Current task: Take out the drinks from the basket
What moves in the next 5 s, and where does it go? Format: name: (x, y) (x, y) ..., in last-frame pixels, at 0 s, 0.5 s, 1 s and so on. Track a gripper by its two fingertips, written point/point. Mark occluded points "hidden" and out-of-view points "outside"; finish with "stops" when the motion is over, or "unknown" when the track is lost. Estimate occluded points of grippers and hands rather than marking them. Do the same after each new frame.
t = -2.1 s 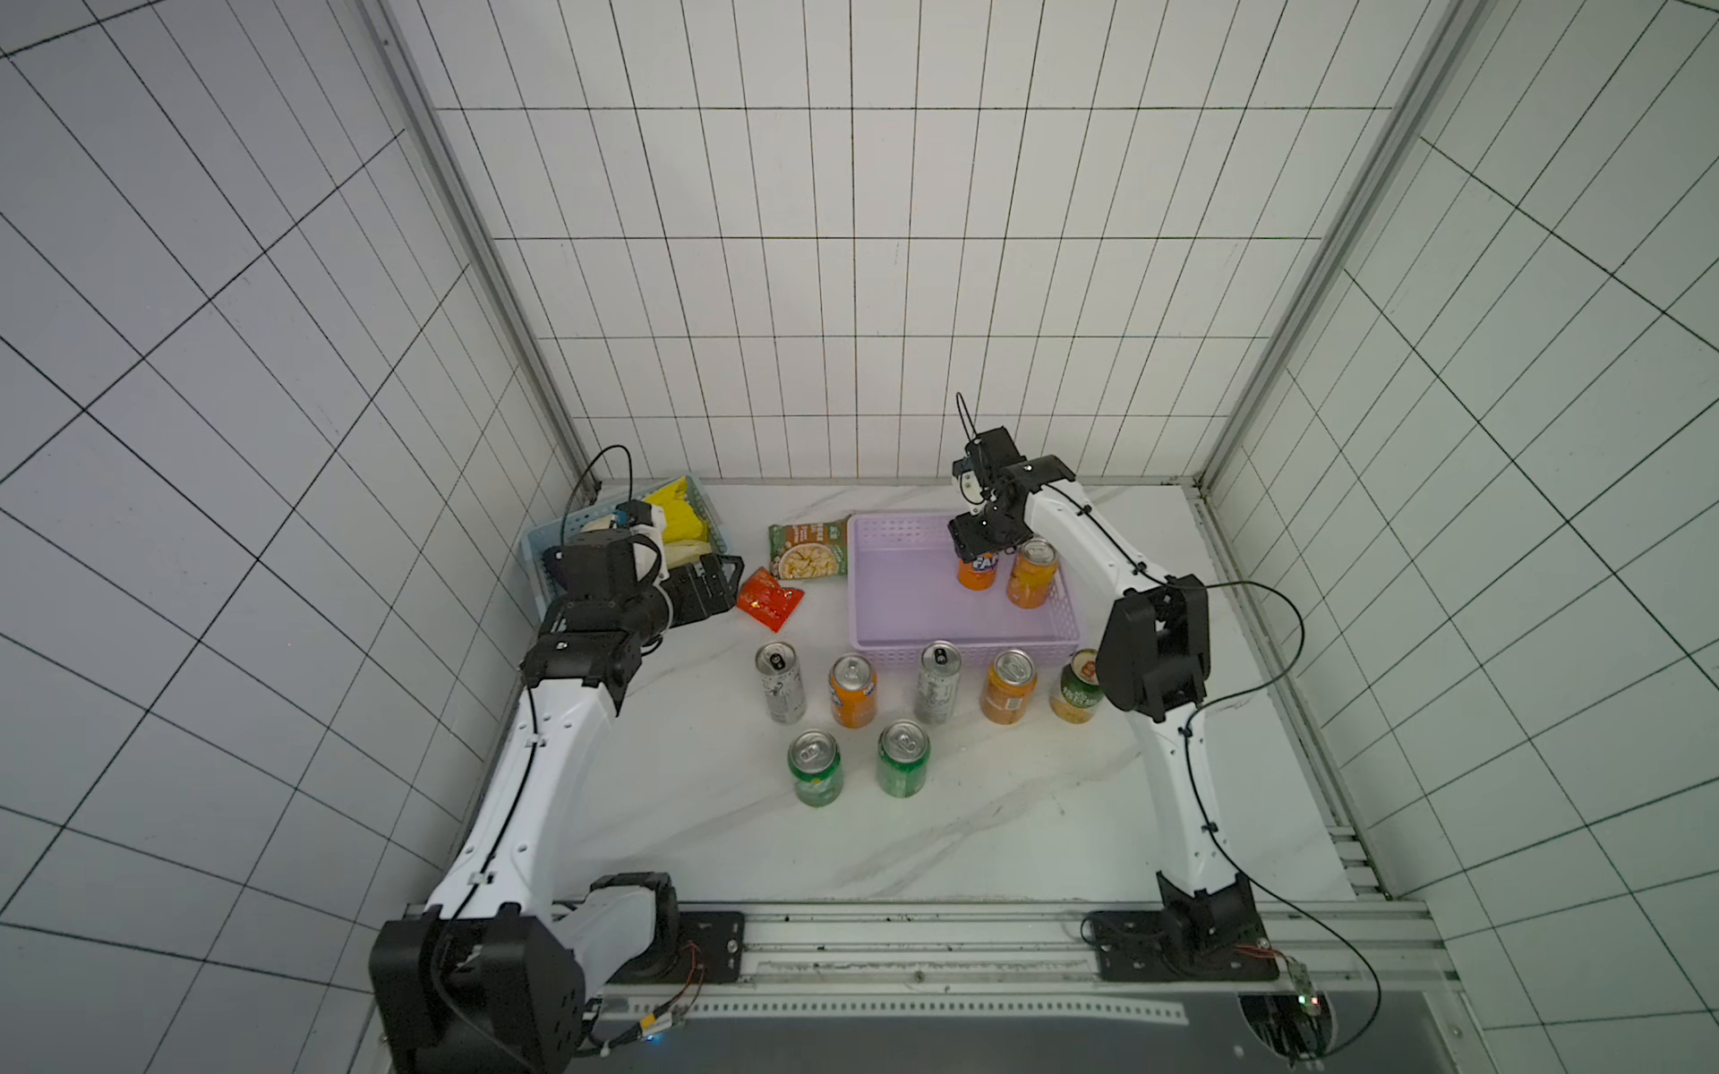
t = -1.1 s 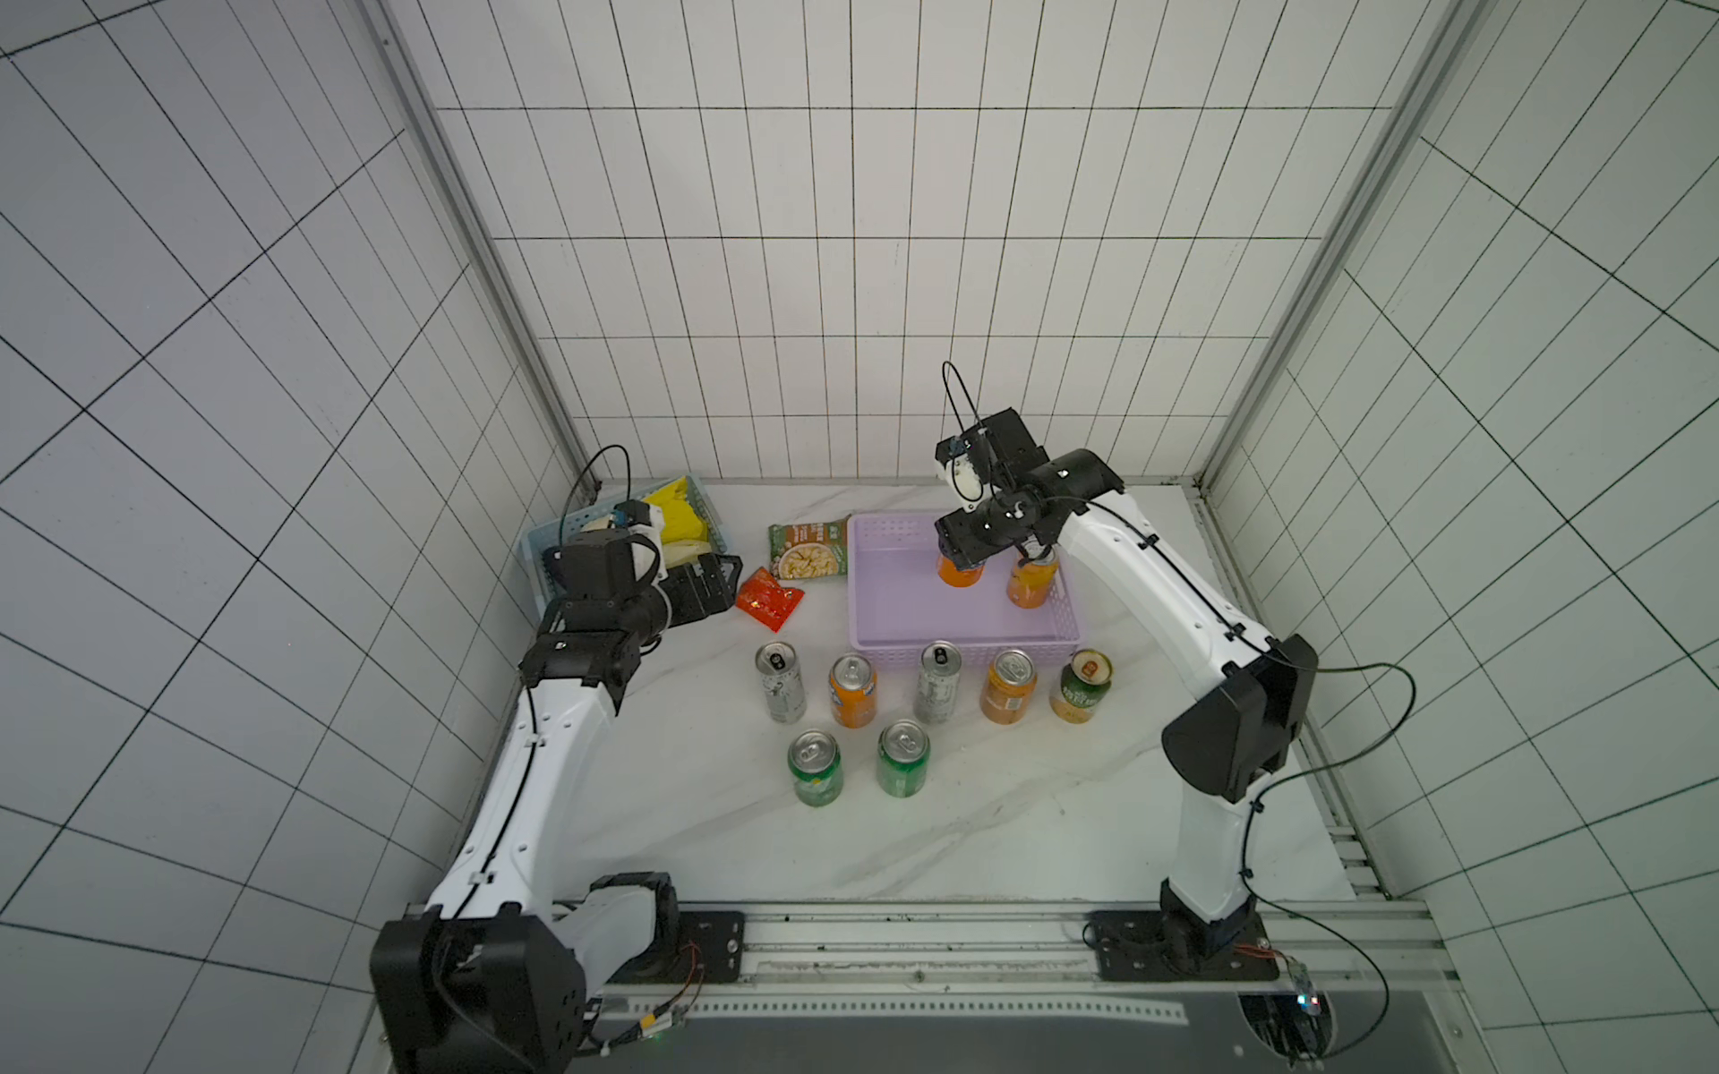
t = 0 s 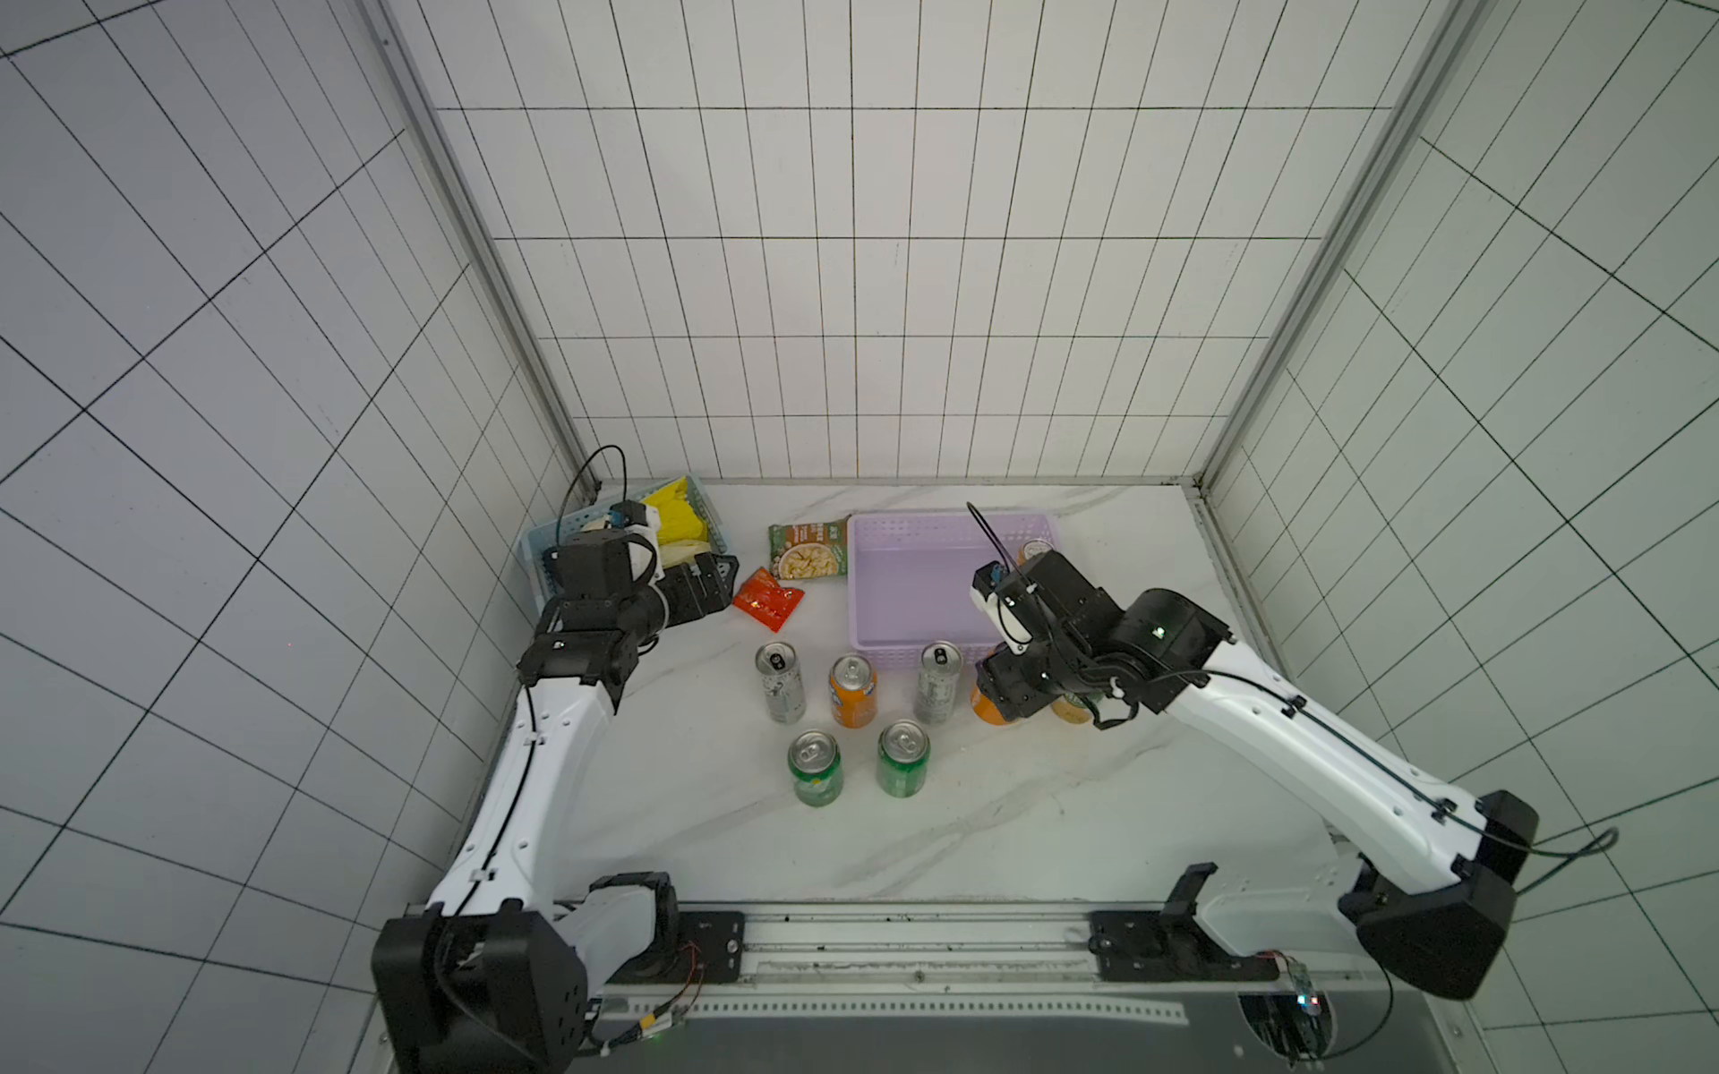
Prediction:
orange soda can: (999, 687) (991, 725) (982, 751) stops
robot's right gripper: (983, 685)/(1028, 658) (977, 720)/(1023, 697) (963, 748)/(1007, 727) (963, 758)/(1007, 738) (960, 757)/(1007, 736) (956, 765)/(1018, 733) (969, 707)/(1032, 675) (1025, 606)/(1092, 590) (1032, 575)/(1095, 570) (1017, 550)/(1073, 546) (1009, 553)/(1060, 547)

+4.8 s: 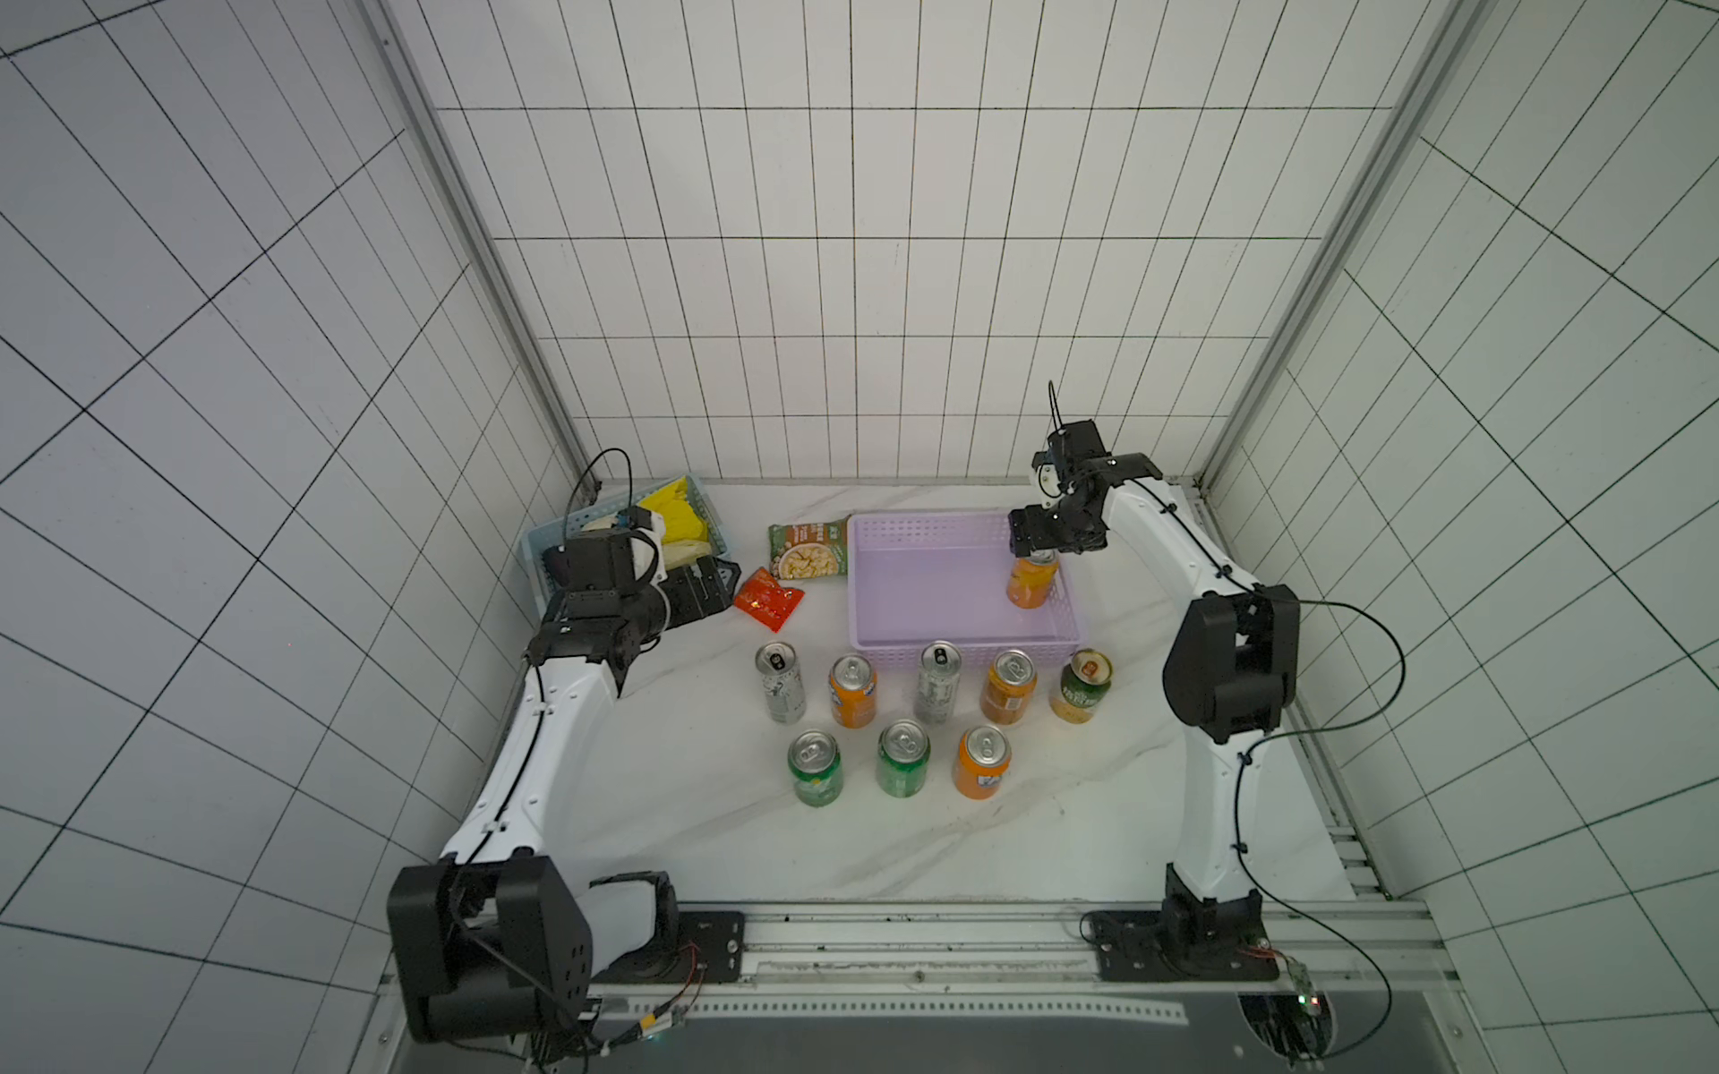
yellow-orange soda can: (1031, 572) (1031, 572) (1031, 572) (1031, 572) (1031, 556) (1031, 548) (1042, 590) (1057, 642) (1073, 695) (1070, 726) (1067, 756)
robot's right gripper: (1013, 548)/(1066, 543) (1006, 561)/(1054, 555) (1008, 568)/(1050, 562) (1008, 567)/(1049, 561) (1009, 548)/(1051, 540) (1009, 541)/(1054, 530) (1014, 575)/(1062, 559) (1034, 634)/(1085, 617) (1054, 684)/(1107, 670) (1052, 732)/(1104, 722) (1046, 750)/(1096, 744)

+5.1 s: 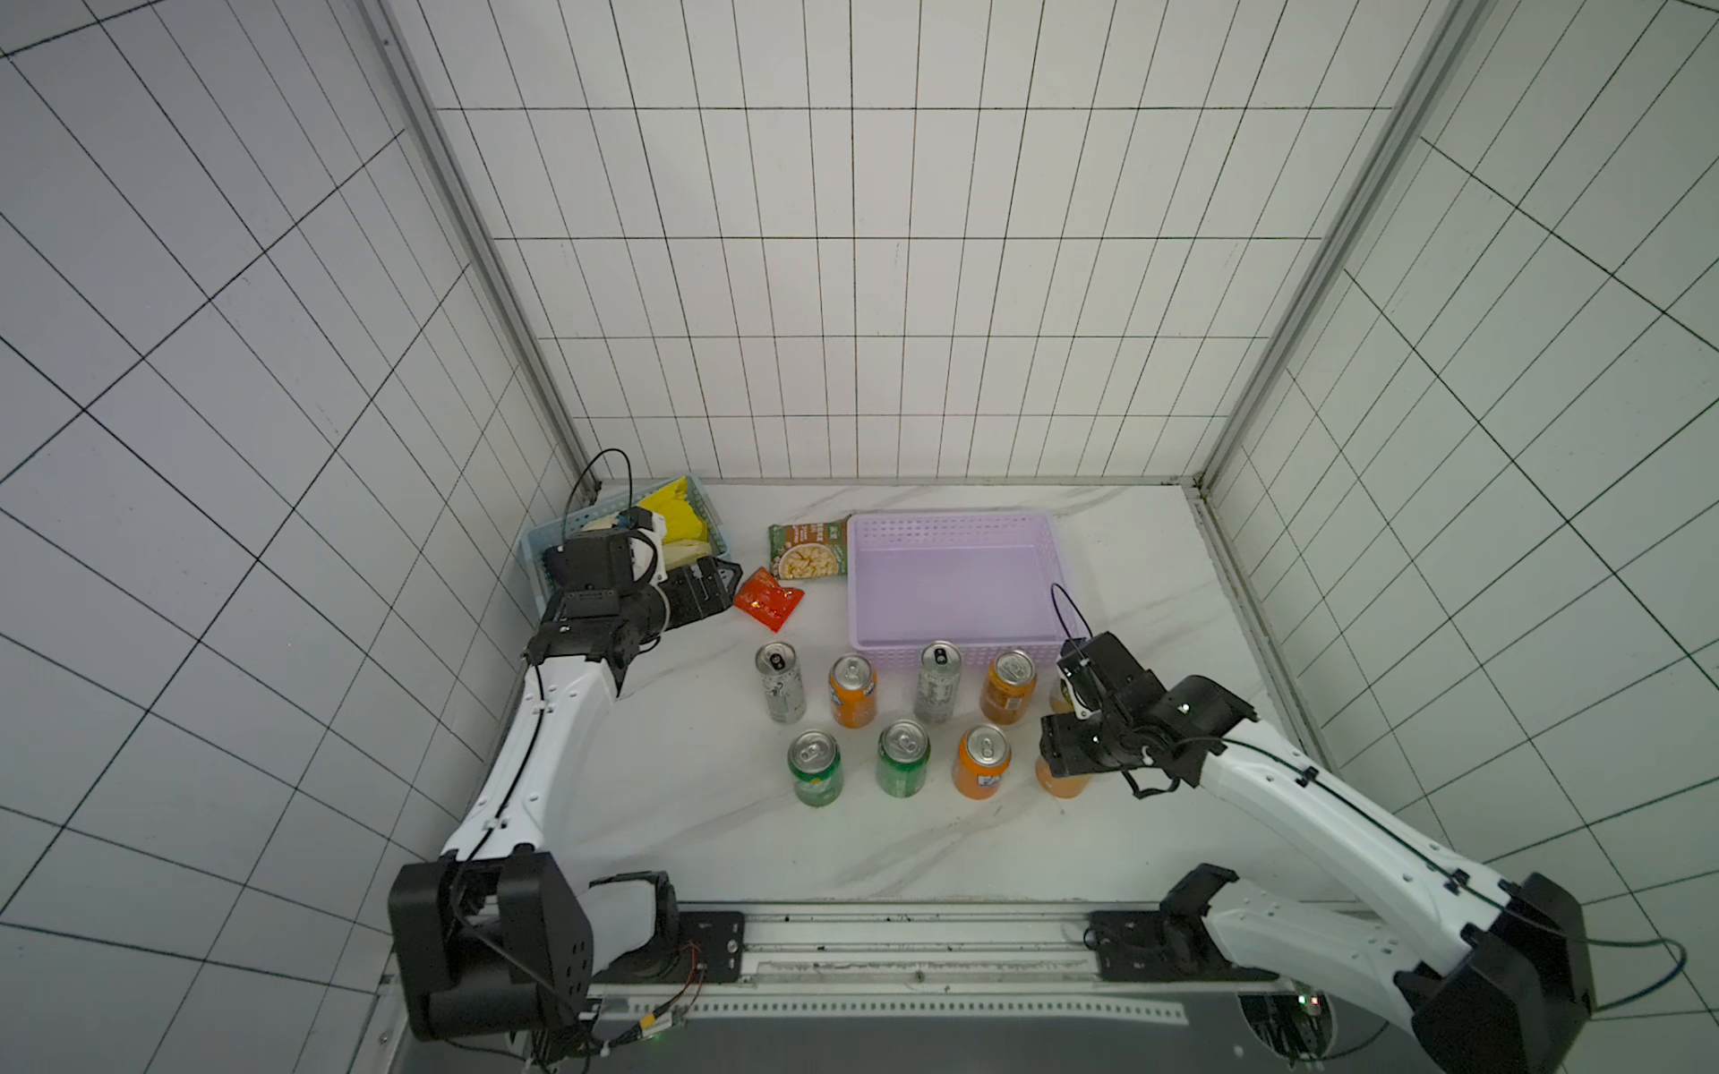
robot's left gripper: (680, 593)/(735, 573) (679, 593)/(735, 573) (679, 593)/(735, 573) (679, 593)/(735, 573) (679, 593)/(735, 573) (679, 593)/(735, 573) (678, 593)/(734, 573) (678, 593)/(734, 573) (674, 596)/(730, 575) (612, 603)/(676, 573) (602, 643)/(665, 613)
robot's right gripper: (1044, 750)/(1094, 744) (1040, 752)/(1090, 748) (1035, 753)/(1087, 749) (1027, 731)/(1096, 725) (1059, 646)/(1133, 644) (1161, 595)/(1238, 617) (1172, 622)/(1243, 648) (1149, 612)/(1214, 632) (1134, 614)/(1198, 629) stops

